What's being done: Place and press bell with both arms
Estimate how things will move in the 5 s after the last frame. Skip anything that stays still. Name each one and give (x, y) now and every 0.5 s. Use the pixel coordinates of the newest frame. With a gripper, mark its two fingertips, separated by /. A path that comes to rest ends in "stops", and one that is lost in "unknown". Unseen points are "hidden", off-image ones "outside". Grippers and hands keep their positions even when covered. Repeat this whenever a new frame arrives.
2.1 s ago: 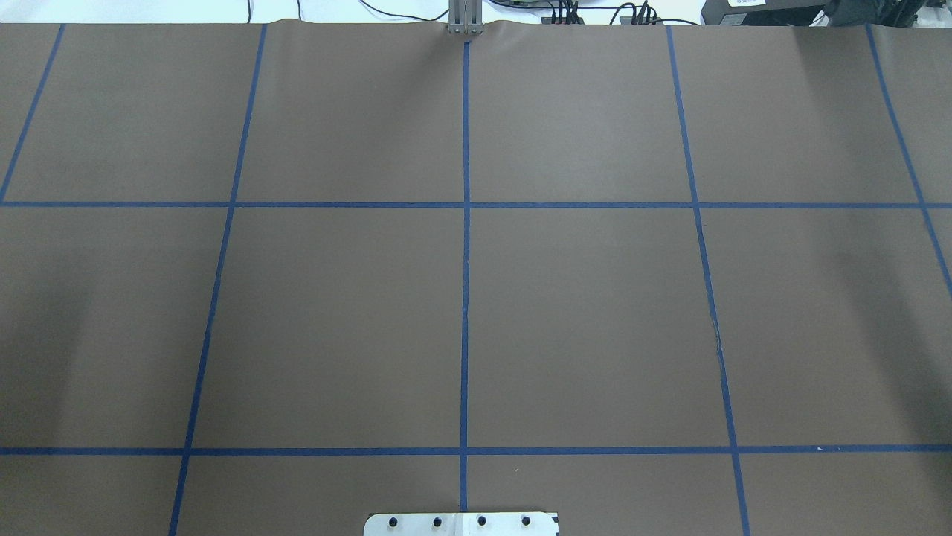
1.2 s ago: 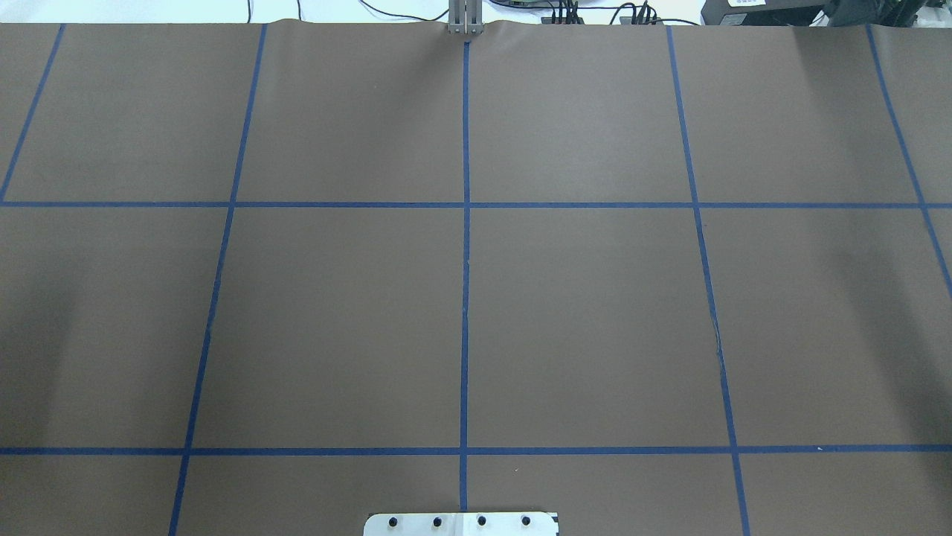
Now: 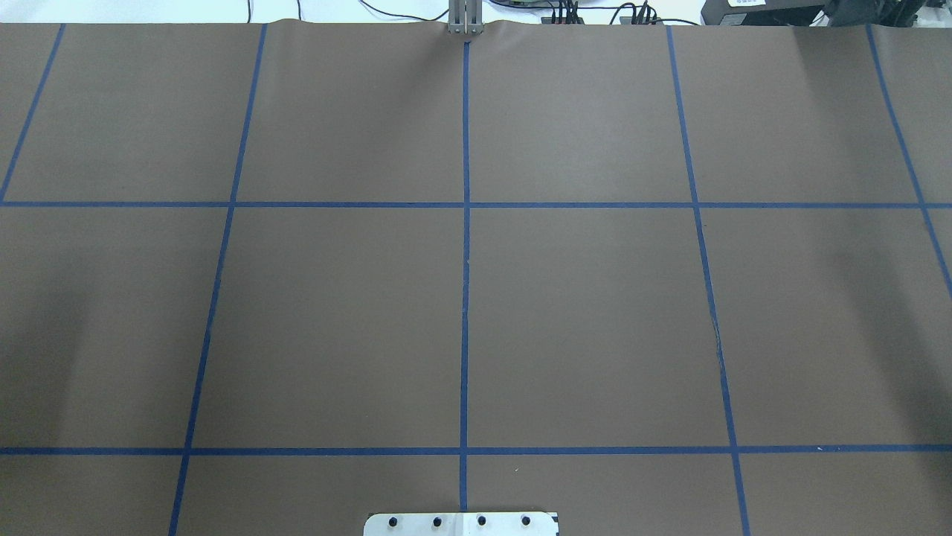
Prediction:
light blue bell: hidden hidden hidden (89, 332) (248, 268) (393, 216) (446, 226) (462, 235) stops
robot's left gripper: outside outside outside (76, 314)/(115, 322) (236, 236)/(279, 237) (382, 211)/(422, 208) (437, 229)/(475, 225) (445, 235)/(483, 230) (438, 230)/(490, 225) (429, 189)/(484, 183) (337, 129)/(396, 124)
robot's right gripper: outside outside outside outside outside outside outside outside outside outside (925, 177)/outside

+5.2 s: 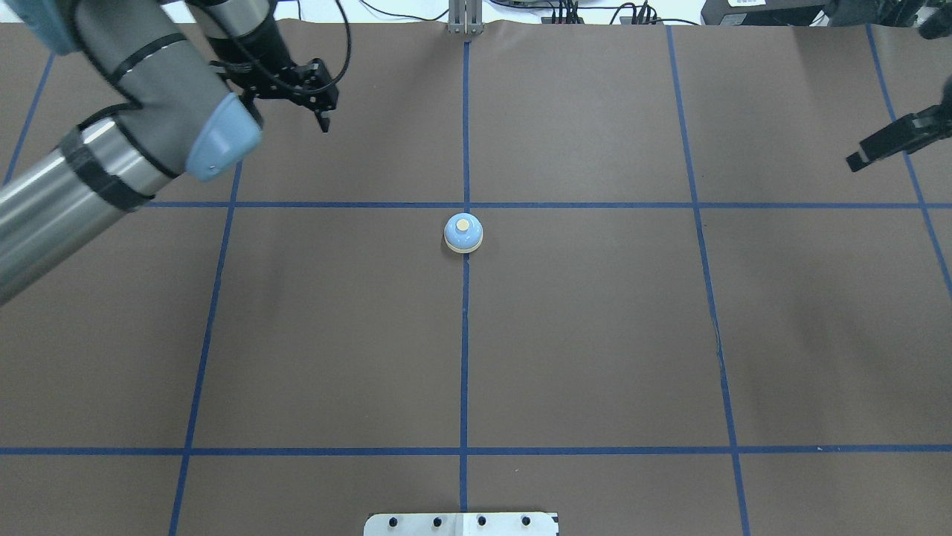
robot's left gripper: (269, 126)/(328, 126) (85, 134)/(141, 147) outside outside outside stops
robot's right gripper: (849, 165)/(900, 149) (683, 158)/(737, 142) (556, 160)/(614, 150) (454, 174)/(515, 167) (418, 206)/(456, 201) (453, 213)/(453, 213) (464, 216)/(464, 216) (467, 219)/(467, 219) (466, 221)/(466, 221) stops

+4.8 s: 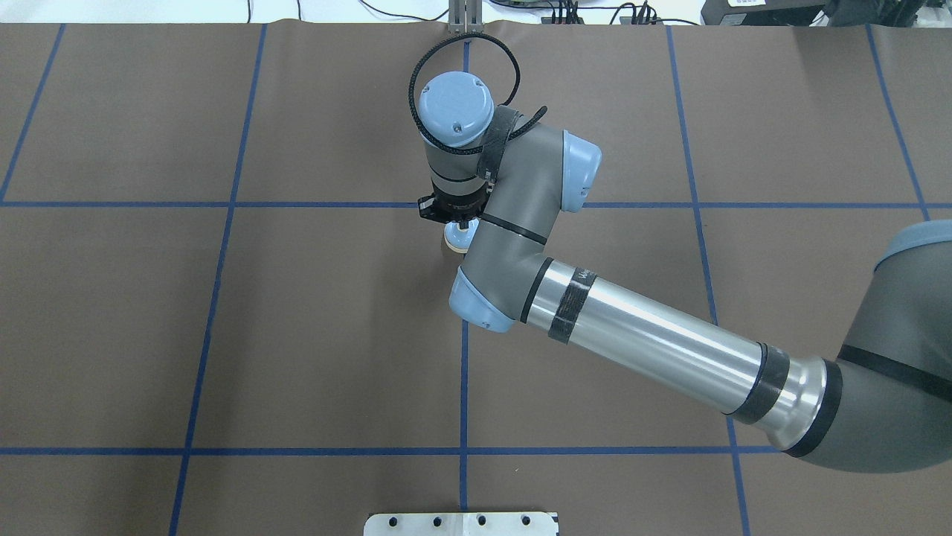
robot's right gripper: (462, 224)/(462, 224) (456, 211)/(456, 211) (476, 175)/(501, 173) (623, 119)/(681, 108) (862, 103)/(915, 84) outside outside stops

